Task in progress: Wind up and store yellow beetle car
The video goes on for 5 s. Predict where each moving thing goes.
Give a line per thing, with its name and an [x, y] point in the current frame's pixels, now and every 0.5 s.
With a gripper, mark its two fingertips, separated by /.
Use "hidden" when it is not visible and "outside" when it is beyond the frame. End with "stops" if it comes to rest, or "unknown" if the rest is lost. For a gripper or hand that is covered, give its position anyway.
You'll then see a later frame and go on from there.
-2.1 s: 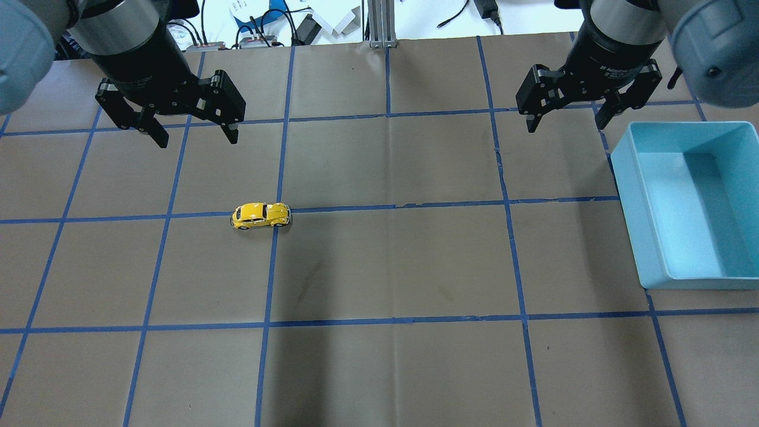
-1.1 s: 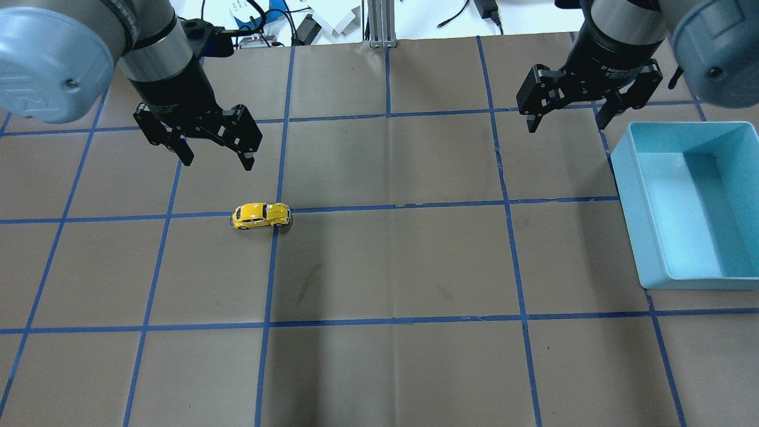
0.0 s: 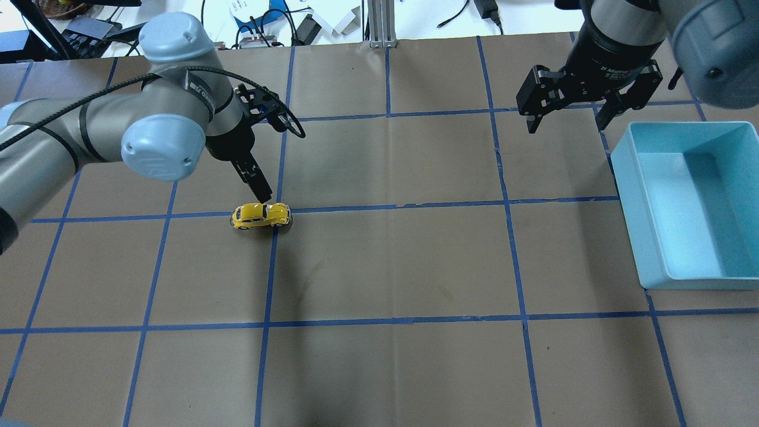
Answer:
yellow beetle toy car: [261, 216] [261, 216] [261, 216] [261, 215] [261, 213] [261, 211] [251, 210] [244, 211] [237, 212] [235, 213] [231, 214]
robot's left gripper: [244, 169]/[265, 198] [258, 181]/[264, 214] [263, 187]/[263, 219] [257, 193]/[255, 220] [257, 199]/[256, 215] [257, 198]/[256, 214] [247, 198]/[246, 214] [240, 199]/[239, 215] [233, 201]/[232, 217] stops

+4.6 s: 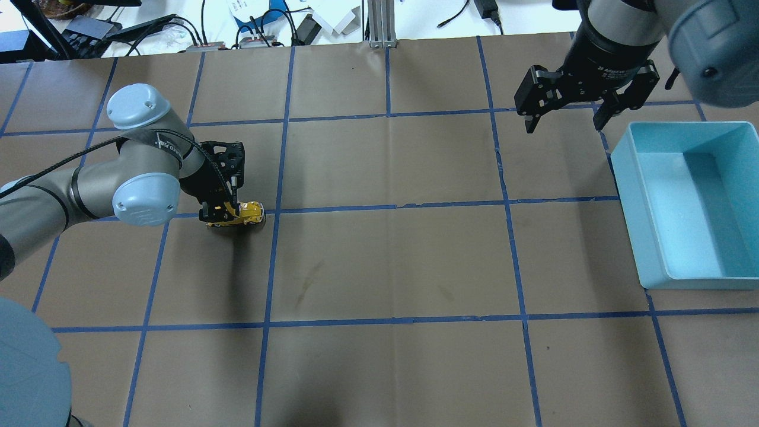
yellow beetle toy car: [235, 213] [231, 214] [227, 214] [222, 215] [216, 215] [212, 215] [207, 215] [201, 216] [193, 217] [187, 218] [182, 218]
robot's left gripper: [230, 202]/[230, 218] [229, 203]/[229, 218] [226, 203]/[226, 219] [217, 203]/[216, 219] [208, 203]/[207, 219] [207, 203]/[205, 219] [202, 203]/[200, 219] [199, 203]/[198, 219] [187, 205]/[186, 221] [183, 205]/[181, 221] [178, 206]/[175, 222]

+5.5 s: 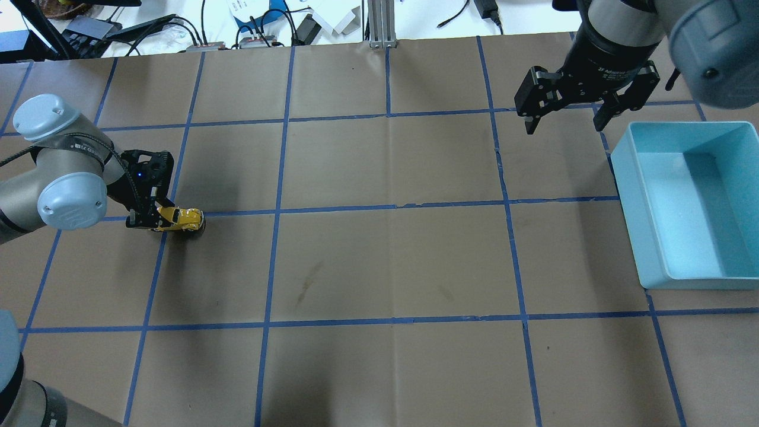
yellow beetle toy car: [176, 219] [170, 221] [172, 221] [216, 221] [278, 219] [340, 217] [405, 214] [451, 211] [468, 211] stops
robot's left gripper: [171, 208]/[168, 224] [161, 210]/[158, 226] [156, 197]/[150, 232] [155, 193]/[149, 230] [153, 193]/[147, 230] [154, 193]/[148, 230] [153, 192]/[148, 229] [157, 186]/[157, 224] [183, 160]/[200, 199] [166, 117]/[203, 151] [150, 101]/[212, 110]
robot's right gripper: [531, 128]/[595, 125] [531, 128]/[595, 125] [531, 128]/[594, 125] [531, 128]/[594, 125] [531, 128]/[594, 125] [531, 128]/[594, 125] [531, 128]/[594, 125] [531, 128]/[594, 125] [531, 128]/[594, 126] [531, 131]/[593, 127] [529, 147]/[581, 127]

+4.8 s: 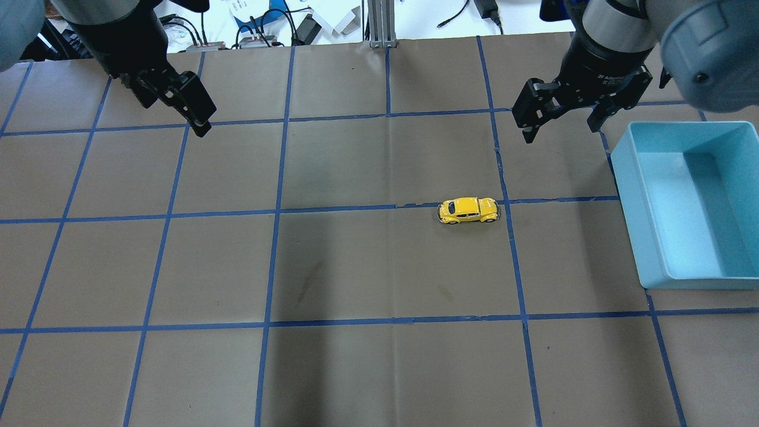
yellow beetle toy car: [468, 211] [468, 211] [468, 211] [468, 211] [469, 204] [470, 197] [471, 190] [558, 181] [652, 172] [706, 177] [705, 201]
robot's left gripper: [152, 103]/[208, 122] [138, 101]/[204, 96] [139, 111]/[200, 102] [156, 118]/[218, 113] [150, 140]/[216, 131] [148, 140]/[215, 132] [150, 135]/[216, 126] [152, 135]/[218, 126] [166, 130]/[229, 119] stops
robot's right gripper: [529, 141]/[587, 127] [524, 160]/[560, 129] [499, 177]/[512, 139] [486, 203]/[484, 164] [466, 217]/[461, 180] [465, 217]/[461, 191] [471, 200]/[469, 179] [547, 155]/[550, 132] [653, 142]/[665, 119] [696, 179]/[719, 167] [696, 205]/[721, 202]

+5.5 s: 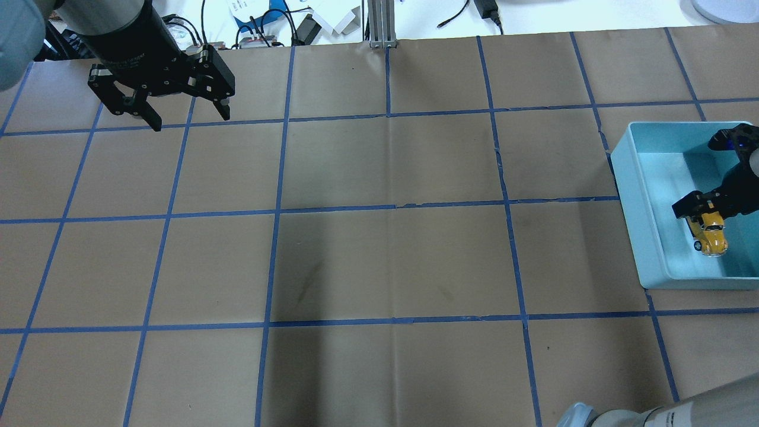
robot's right gripper: [691, 219]/[716, 218] [683, 220]/[718, 219] [696, 202]/[743, 200] [729, 168]/outside [725, 140]/outside [590, 114]/[656, 114] [525, 124]/[588, 122] [522, 122]/[586, 121] stops

